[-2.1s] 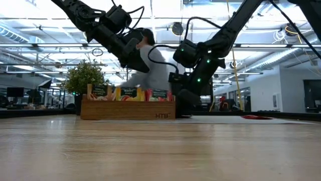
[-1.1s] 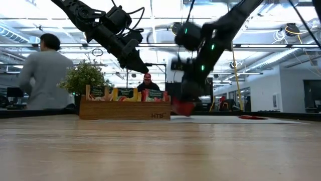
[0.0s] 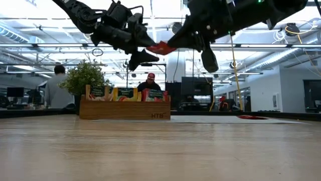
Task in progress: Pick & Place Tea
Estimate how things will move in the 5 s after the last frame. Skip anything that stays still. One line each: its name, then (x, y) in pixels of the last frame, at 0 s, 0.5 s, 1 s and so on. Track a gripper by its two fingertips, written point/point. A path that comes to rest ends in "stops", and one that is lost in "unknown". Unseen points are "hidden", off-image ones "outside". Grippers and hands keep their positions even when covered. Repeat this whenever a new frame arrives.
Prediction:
red tea packet: (161, 48) (159, 46) (158, 45) (162, 54) (152, 61) (150, 64) (149, 67) (149, 67) (150, 69) (154, 78) (156, 87)
robot's left gripper: (160, 59)/(161, 49) (168, 53)/(168, 39) (168, 45)/(168, 40) (170, 47)/(170, 47) (154, 53)/(154, 53) (153, 55)/(153, 55) (153, 59)/(153, 59) (153, 59)/(153, 59) (153, 59)/(153, 59) (152, 53)/(152, 51) (148, 53)/(148, 49)
robot's right gripper: (167, 47)/(167, 46) (167, 46)/(167, 46) (165, 46)/(165, 46) (174, 65)/(174, 65) (172, 63)/(172, 63) (163, 66)/(166, 66) (158, 56)/(161, 58) (157, 60)/(159, 62) (155, 62)/(156, 63) (158, 71)/(158, 71) (163, 79)/(163, 79)

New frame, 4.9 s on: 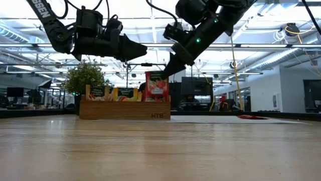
red tea packet: (157, 84) (153, 100) stops
red tea packet: (252, 117) (252, 117) (252, 117) (252, 117) (252, 117) (252, 117) (251, 117) (233, 108) (185, 79) (173, 73) (170, 71)
robot's left gripper: (148, 51)/(148, 47) (148, 55)/(148, 51) (148, 55)/(148, 52) (148, 56)/(148, 53) (148, 56)/(148, 53) (148, 56)/(148, 53) (148, 56)/(148, 53) (148, 57)/(148, 53) (162, 63)/(163, 53) (167, 68)/(171, 60) (167, 68)/(170, 61)
robot's right gripper: (161, 77)/(161, 77) (160, 98)/(160, 98) (158, 95)/(158, 94) (157, 81)/(160, 80) (219, 93)/(221, 90) (247, 115)/(251, 111) (255, 126)/(259, 124) (246, 119)/(246, 119) (177, 77)/(177, 77) (172, 73)/(172, 73) (169, 70)/(169, 70)

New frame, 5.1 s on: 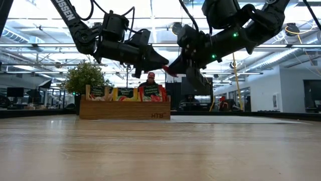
red tea packet: (170, 70) (164, 75) (152, 84) (156, 92) (152, 94) stops
robot's left gripper: (168, 66)/(170, 62) (168, 62)/(168, 62) (155, 73)/(155, 73) (159, 81)/(159, 81) (161, 75)/(160, 75) (150, 47)/(149, 45) (88, 37)/(86, 34) (85, 59)/(84, 56) (86, 62)/(85, 59) stops
robot's right gripper: (168, 70)/(168, 70) (167, 72)/(169, 70) (174, 72)/(175, 70) (173, 70)/(175, 68) (173, 70)/(175, 68) (176, 69)/(177, 68) (215, 49)/(217, 50) (235, 50)/(235, 52) (237, 56)/(237, 58) (241, 64)/(241, 65) (241, 64)/(241, 64)

